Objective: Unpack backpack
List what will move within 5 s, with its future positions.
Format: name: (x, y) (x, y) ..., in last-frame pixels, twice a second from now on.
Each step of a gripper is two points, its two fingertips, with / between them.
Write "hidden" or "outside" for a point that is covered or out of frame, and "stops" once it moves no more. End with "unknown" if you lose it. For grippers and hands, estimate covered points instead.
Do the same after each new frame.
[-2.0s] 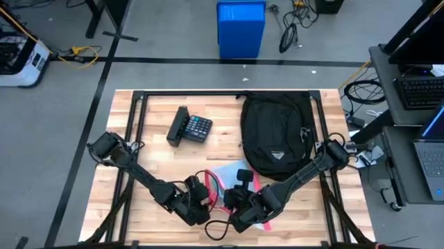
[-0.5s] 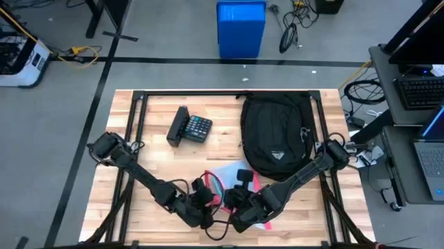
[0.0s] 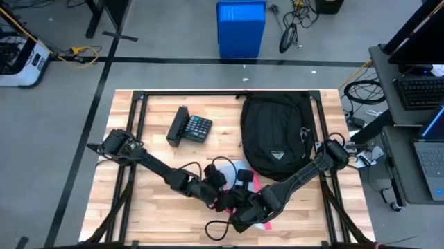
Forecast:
left gripper: (239, 197)/(237, 201) (237, 196)/(232, 207) (226, 192)/(222, 205) (215, 187)/(215, 202) (214, 204)/(216, 219) (225, 210)/(223, 223) (229, 206)/(228, 214) (228, 209)/(228, 213) stops
right gripper: (221, 193)/(222, 191) (221, 193)/(222, 191) (221, 193)/(222, 191) (220, 193)/(221, 191) (220, 193)/(221, 191) (216, 194)/(218, 192) (218, 199)/(219, 197) (220, 201)/(225, 195) (229, 212)/(235, 204) (238, 220)/(246, 214) (242, 216)/(249, 213)

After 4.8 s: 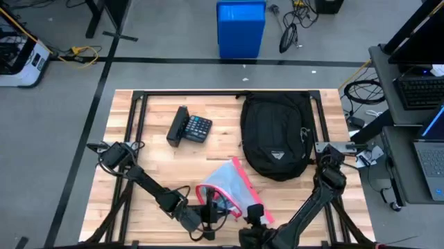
left gripper: (228, 210)/(228, 213) (230, 210)/(229, 213) (231, 210)/(231, 212) (233, 210)/(233, 213) (234, 211)/(234, 214) (233, 213)/(232, 218) (231, 212)/(230, 221) (232, 208)/(231, 221) (233, 204)/(232, 221) (233, 206)/(232, 212) (233, 207)/(232, 210)
right gripper: (241, 219)/(250, 215) (242, 212)/(248, 210) (241, 206)/(244, 205) (239, 205)/(241, 204) (237, 208)/(239, 206) (236, 210)/(239, 208) stops

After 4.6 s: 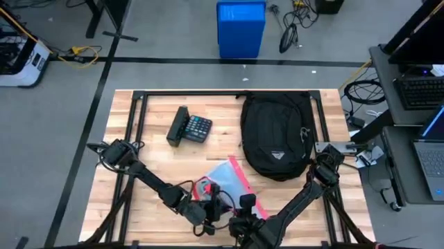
translucent pouch with pink trim: (232, 193) (231, 193) (231, 193) (231, 193) (230, 191) (231, 191) (233, 193) (232, 192) (229, 187) (227, 183) (226, 183)
left gripper: (233, 206)/(232, 210) (234, 207)/(232, 211) (234, 208)/(233, 211) (235, 208)/(234, 211) (235, 209)/(234, 212) (235, 210)/(234, 214) (232, 217)/(230, 228) (230, 224)/(228, 237) (227, 219)/(226, 232) (225, 214)/(225, 227) (225, 207)/(228, 219)
right gripper: (232, 210)/(235, 209) (235, 211)/(238, 209) (237, 211)/(240, 209) (239, 211)/(242, 209) (236, 209)/(239, 208) (236, 209)/(239, 207) (232, 216)/(234, 214) (228, 215)/(230, 212) (222, 209)/(224, 206) (217, 203)/(219, 201) (215, 201)/(217, 199)

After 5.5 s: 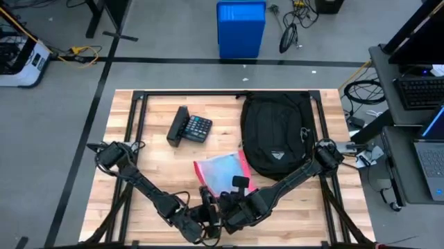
translucent pouch with pink trim: (226, 183) (227, 184) (229, 186) (231, 187) (234, 189) (236, 192) (239, 194) stops
left gripper: (228, 207)/(230, 214) (227, 207)/(228, 210) (222, 205)/(223, 208) (217, 203)/(218, 206) (215, 203)/(216, 205) (222, 206)/(222, 210) (229, 210)/(229, 215) (239, 214)/(237, 221) (243, 216)/(239, 223) (245, 215)/(241, 223) (243, 218)/(241, 223)
right gripper: (214, 201)/(216, 199) (216, 203)/(219, 200) (220, 205)/(224, 201) (225, 206)/(229, 202) (229, 207)/(234, 204) (231, 211)/(236, 208) (234, 214)/(237, 211) stops

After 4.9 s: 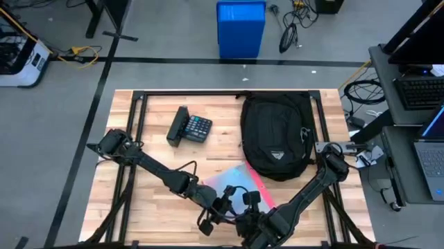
left gripper: (243, 218)/(241, 223) (242, 220)/(241, 223) (234, 228)/(232, 230) (232, 222)/(230, 224) (232, 221)/(230, 223) (233, 218)/(231, 220) (234, 216)/(232, 218) (234, 216)/(232, 218) (233, 216)/(232, 219) (233, 217)/(232, 219) (233, 217)/(230, 223)
right gripper: (236, 216)/(239, 214) (236, 216)/(239, 214) (236, 216)/(239, 214) (237, 216)/(239, 213) (236, 216)/(240, 212) (237, 221)/(244, 216) stops

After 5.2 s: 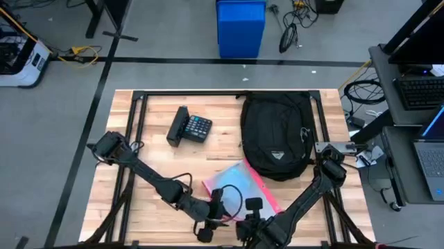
right gripper: (234, 223)/(246, 216) (229, 220)/(237, 212) (228, 218)/(233, 212) (227, 217)/(230, 212) (227, 216)/(229, 213) (226, 216)/(228, 213) (225, 215)/(227, 212) stops

